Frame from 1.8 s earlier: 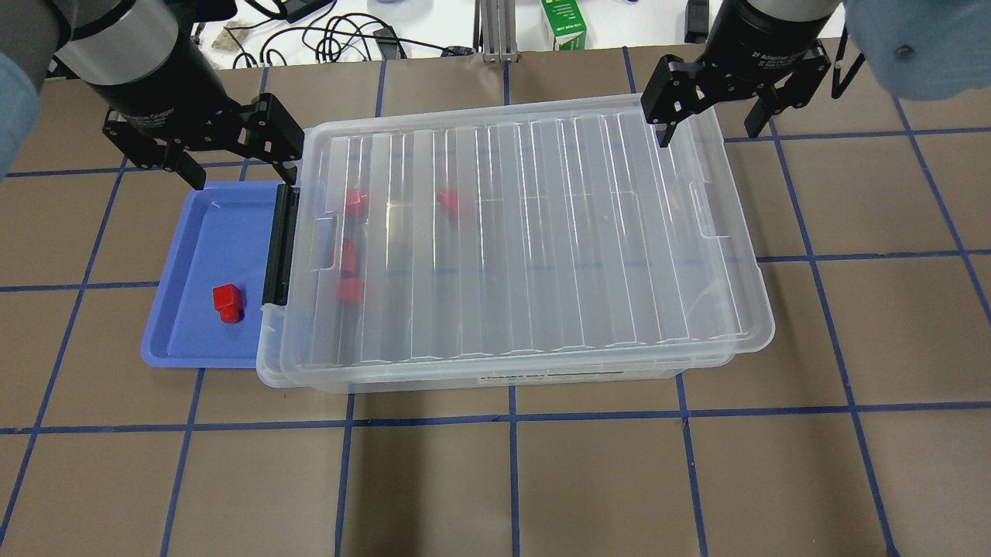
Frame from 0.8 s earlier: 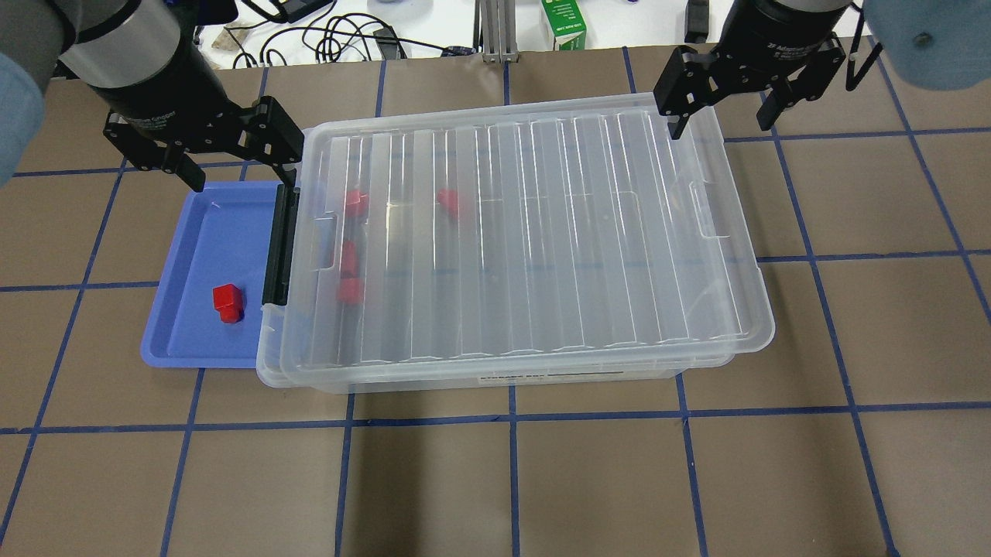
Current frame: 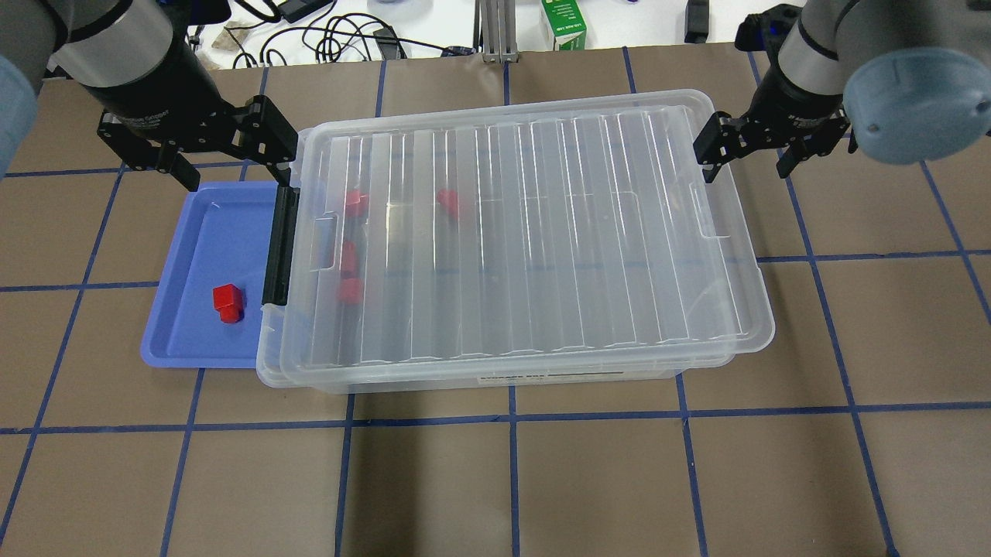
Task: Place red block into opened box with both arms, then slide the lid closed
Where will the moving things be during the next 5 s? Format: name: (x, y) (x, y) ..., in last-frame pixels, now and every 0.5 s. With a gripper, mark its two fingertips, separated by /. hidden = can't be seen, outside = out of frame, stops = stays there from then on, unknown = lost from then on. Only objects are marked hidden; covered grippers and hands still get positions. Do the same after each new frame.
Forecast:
clear plastic lid: (517, 234) (517, 234) (530, 234) (558, 233) (591, 232) (627, 233) (670, 234) (686, 235) stops
robot's left gripper: (201, 184)/(284, 179) (201, 183)/(284, 177) (200, 178)/(284, 172) (194, 175)/(277, 168) (157, 179)/(235, 166) (136, 203)/(194, 171) (150, 244)/(204, 220) (164, 283)/(216, 263) (187, 305)/(235, 282) (210, 310)/(249, 286) (222, 301)/(241, 290)
robot's right gripper: (708, 175)/(777, 172) (706, 191)/(770, 187) (731, 190)/(795, 185) (763, 188)/(827, 182) (790, 188)/(856, 180) (831, 187)/(898, 179) (883, 194)/(951, 186) (897, 197)/(965, 189) (893, 190)/(961, 182) (904, 154)/(976, 143) (962, 125)/outside

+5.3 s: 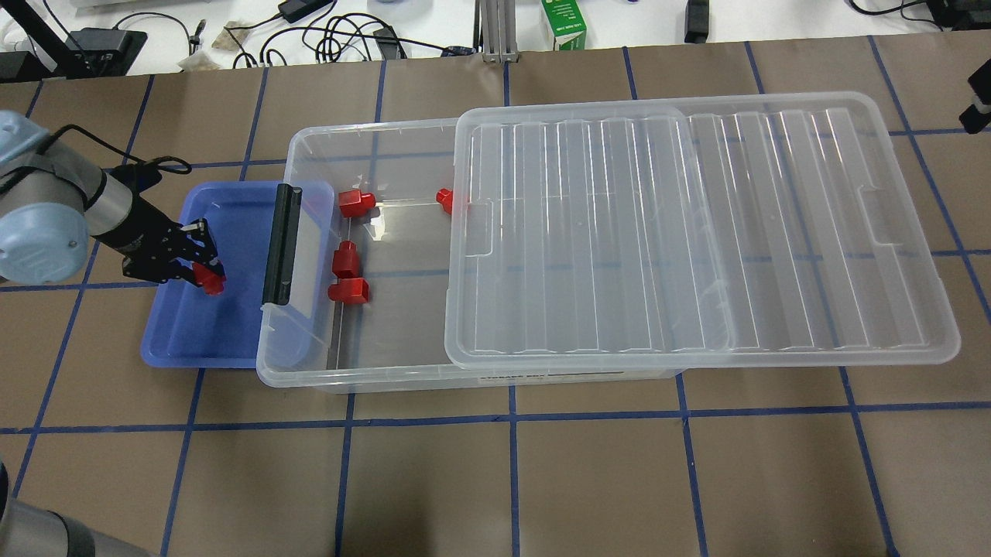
red block: (208, 277) (205, 214) (276, 194) (347, 227) (365, 245) (392, 263) stops
robot's left gripper: (205, 282)/(223, 273) (190, 222)/(212, 214) (272, 189)/(297, 184) (341, 228)/(364, 226) (360, 247)/(381, 245) (356, 248)/(394, 243) (323, 199)/(381, 192) (260, 137)/(332, 130) (187, 139)/(266, 131) (183, 157)/(264, 147) (174, 154)/(256, 143)
robot's right gripper: (966, 125)/outside (835, 118)/(930, 117) (711, 122)/(800, 119) (706, 123)/(794, 119) (701, 118)/(788, 114) (697, 109)/(783, 105) (697, 107)/(784, 103) (697, 106)/(784, 103) (697, 106)/(784, 103) (697, 107)/(784, 103) (749, 101)/(834, 93)

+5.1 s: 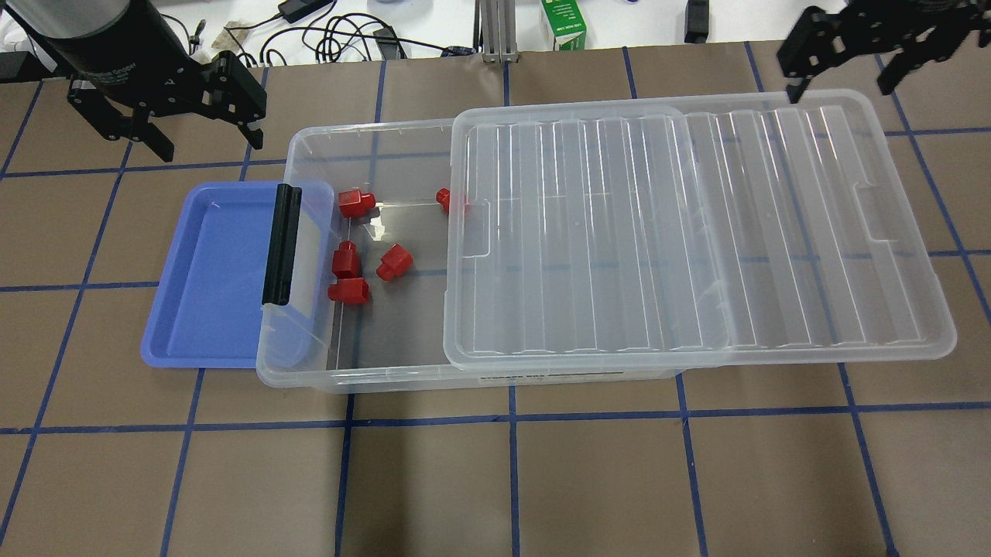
clear plastic lid: (683, 234) (683, 234) (683, 234) (683, 234) (636, 234) (580, 235) (534, 236) (513, 238) stops
robot's right gripper: (791, 97)/(876, 89) (951, 127)/outside (943, 196)/outside (915, 213)/(978, 205) (867, 212)/(929, 203) (802, 205)/(863, 195) (743, 203)/(804, 194) (736, 195)/(798, 186) (770, 154)/(841, 142) (801, 154)/(887, 144) (719, 152)/(804, 149)

